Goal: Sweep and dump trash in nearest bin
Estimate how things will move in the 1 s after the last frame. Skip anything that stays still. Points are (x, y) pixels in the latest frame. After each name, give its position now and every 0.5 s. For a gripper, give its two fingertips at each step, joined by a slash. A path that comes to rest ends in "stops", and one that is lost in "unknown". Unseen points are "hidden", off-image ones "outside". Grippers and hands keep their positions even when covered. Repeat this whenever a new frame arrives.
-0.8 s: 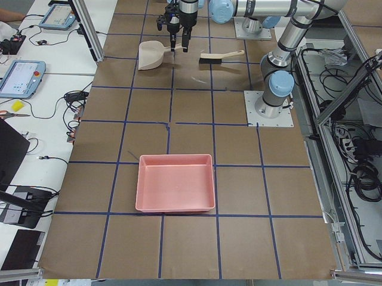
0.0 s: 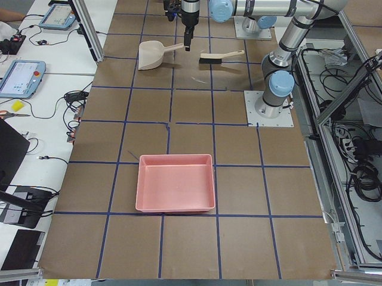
robot's left gripper: (188, 51)/(191, 40) (191, 50)/(194, 38) (196, 47)/(199, 35)
robot's right gripper: (168, 17)/(168, 11) (173, 3)/outside (174, 2)/outside

